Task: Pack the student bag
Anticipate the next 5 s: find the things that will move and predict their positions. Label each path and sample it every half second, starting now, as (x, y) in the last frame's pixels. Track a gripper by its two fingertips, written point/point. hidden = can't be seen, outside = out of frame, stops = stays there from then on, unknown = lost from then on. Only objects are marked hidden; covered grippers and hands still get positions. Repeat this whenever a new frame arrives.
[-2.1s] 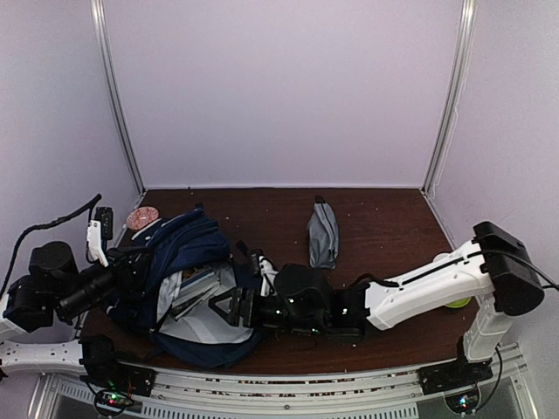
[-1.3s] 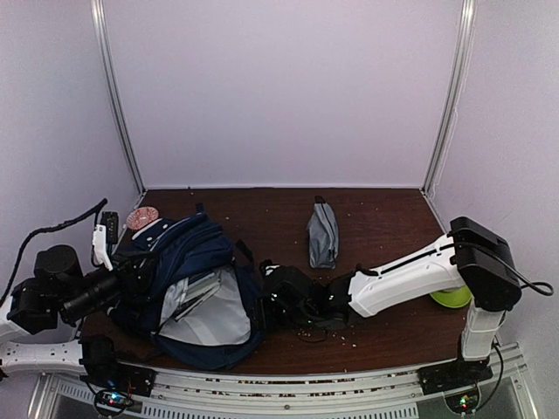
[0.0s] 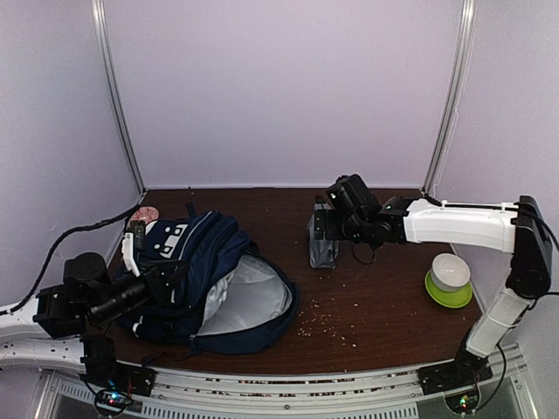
grey pencil pouch: (323, 234) (323, 234) (326, 227) (330, 220) (321, 254) (319, 276) (309, 275) (279, 286) (249, 292) (242, 293) (239, 294)
robot's left gripper: (184, 262)/(185, 262) (183, 264)/(184, 264) (183, 264)/(185, 264) (185, 264)/(186, 264) (196, 263)/(198, 264) (198, 260)/(200, 260) (193, 255)/(194, 255) (192, 254)/(193, 254) (187, 254)/(188, 254) stops
robot's right gripper: (317, 222)/(353, 223) (323, 228)/(349, 232) (325, 230)/(330, 231) (332, 217)/(332, 217) (325, 251)/(325, 251) (313, 270)/(314, 270) (320, 271)/(320, 271) (273, 264)/(273, 264) (254, 283)/(254, 283) (245, 278)/(245, 279) (236, 279)/(256, 290)

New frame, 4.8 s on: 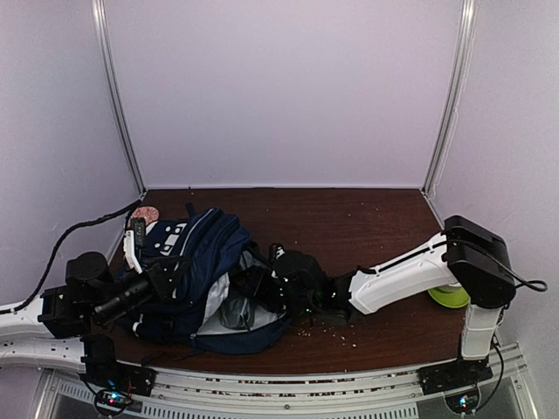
robot's left gripper: (187, 258)/(189, 258) (188, 258)/(189, 258) (190, 260)/(191, 260) (190, 263)/(191, 263) (186, 262)/(187, 262) (190, 263)/(191, 263) (196, 263)/(198, 263) (194, 262)/(196, 263) (189, 263)/(190, 263) (184, 261)/(185, 261) (171, 256)/(173, 256)
robot's right gripper: (232, 279)/(247, 290) (266, 275)/(290, 279) (234, 303)/(242, 303) (209, 301)/(225, 301) (233, 282)/(255, 280) (258, 275)/(277, 278) (224, 266)/(234, 282) (235, 268)/(236, 269) (252, 274)/(252, 275) (256, 277)/(268, 275) (241, 276)/(258, 276)

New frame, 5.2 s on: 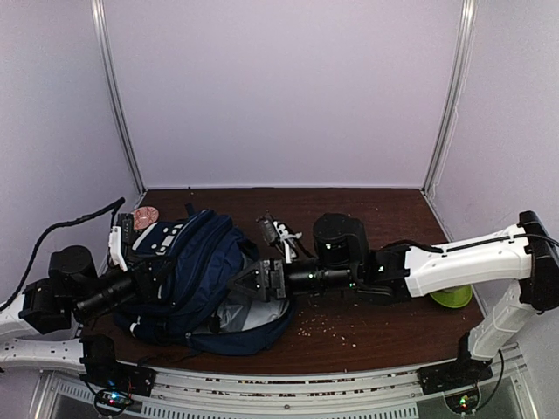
navy blue backpack: (200, 285) (200, 285) (200, 285) (196, 287) (185, 293) (187, 293) (189, 293) (190, 294) (191, 295) (198, 293) (233, 280)
grey pencil pouch: (232, 299) (232, 299) (232, 299) (225, 302) (207, 310) (208, 311) (209, 311) (211, 312) (212, 313) (223, 312) (266, 299)
robot's left gripper: (171, 256)/(173, 256) (171, 256)/(173, 256) (171, 258)/(172, 258) (160, 254)/(161, 254) (136, 256)/(138, 257) (146, 256)/(147, 257) (155, 257)/(157, 258) (161, 258)/(163, 259) (173, 260)/(174, 260) (179, 260)/(181, 260) (240, 245)/(242, 246)
robot's right gripper: (228, 283)/(243, 283) (216, 288)/(222, 289) (232, 290)/(233, 290) (243, 299)/(260, 294) (258, 285)/(278, 279) (232, 278)/(257, 268) (216, 267)/(249, 257) (257, 275)/(290, 267) (237, 309)/(263, 300) (266, 310)/(273, 308) (324, 270)/(325, 270)

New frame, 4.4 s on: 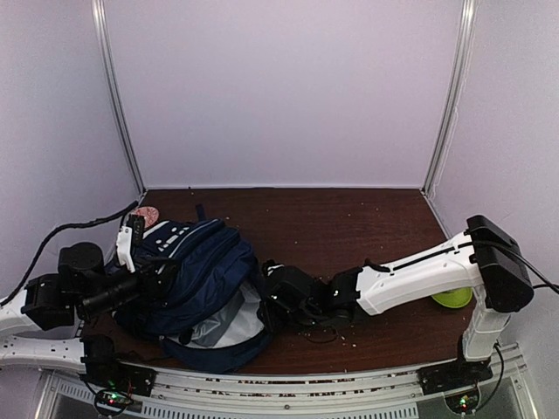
navy blue backpack: (191, 295) (226, 283) (261, 271) (274, 270) (273, 272) (273, 272) (274, 272) (274, 271) (278, 270) stops
grey pencil pouch: (214, 314) (258, 302) (301, 289) hidden hidden hidden hidden hidden hidden hidden hidden
robot's left gripper: (177, 261)/(178, 261) (234, 247)/(236, 247) (304, 225)/(306, 226) (280, 213)/(298, 216) (237, 252)/(267, 279) (249, 286)/(264, 322) (256, 289)/(262, 304) (253, 285)/(255, 289) (257, 282)/(260, 285) stops
robot's right gripper: (259, 313)/(274, 310) (319, 273)/(320, 273) (355, 259)/(356, 259) (358, 250)/(376, 256) (375, 257)/(394, 261) (362, 284)/(379, 283) (350, 297)/(365, 293) (319, 308)/(338, 301) (285, 322)/(305, 317) (284, 314)/(296, 312) (307, 317)/(320, 315)

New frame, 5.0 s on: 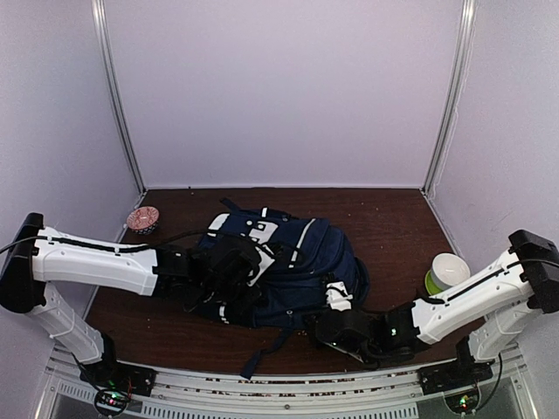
navy blue backpack: (279, 270) (279, 270) (279, 270) (279, 270) (279, 270) (280, 270) (280, 270) (278, 270) (269, 274) stops
robot's left gripper: (257, 280)/(260, 283) (257, 279)/(260, 283) (257, 279)/(260, 283) (257, 280)/(260, 283) (257, 279)/(260, 283) (257, 279)/(260, 282) (257, 280)/(260, 283) (255, 283)/(258, 286) (238, 286)/(241, 289) (210, 283)/(237, 314) (263, 283)/(288, 320)
robot's right gripper: (303, 319)/(318, 316) (283, 326)/(297, 323) (289, 321)/(300, 319) (286, 319)/(294, 318) (289, 318)/(290, 318) (294, 316)/(295, 316) (315, 312)/(316, 312) (344, 306)/(345, 306) (335, 304)/(336, 304) (317, 316)/(318, 316) (311, 322)/(312, 321)

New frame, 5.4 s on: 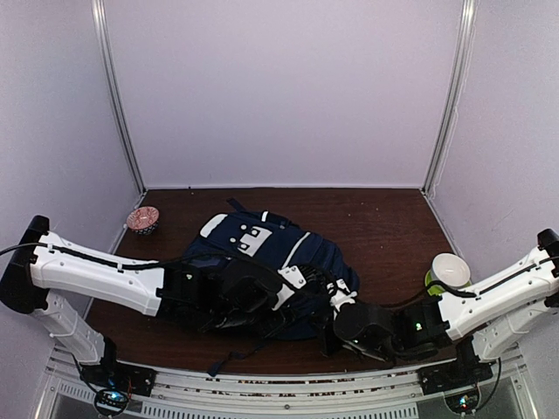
navy blue backpack: (266, 277) (266, 277) (266, 276) (265, 276) (262, 278) (259, 281) (262, 282) (271, 283) (289, 276) (295, 272) (297, 272)
robot's left gripper: (279, 282)/(302, 319) (284, 286)/(300, 313) (293, 299)/(295, 302) (289, 295)/(292, 299) (277, 299)/(280, 303) (210, 266)/(241, 292) (167, 293)/(196, 285) (196, 289)/(217, 283) (251, 229)/(270, 226) (204, 227)/(235, 223) (210, 284)/(241, 282)
robot's right gripper: (309, 322)/(310, 321) (309, 322)/(310, 321) (313, 320)/(314, 319) (327, 317)/(328, 316) (332, 309)/(333, 309) (313, 269)/(339, 261) (292, 232)/(312, 235) (314, 254)/(318, 254) (320, 285)/(330, 287) (343, 232)/(363, 241) (351, 263)/(369, 272)

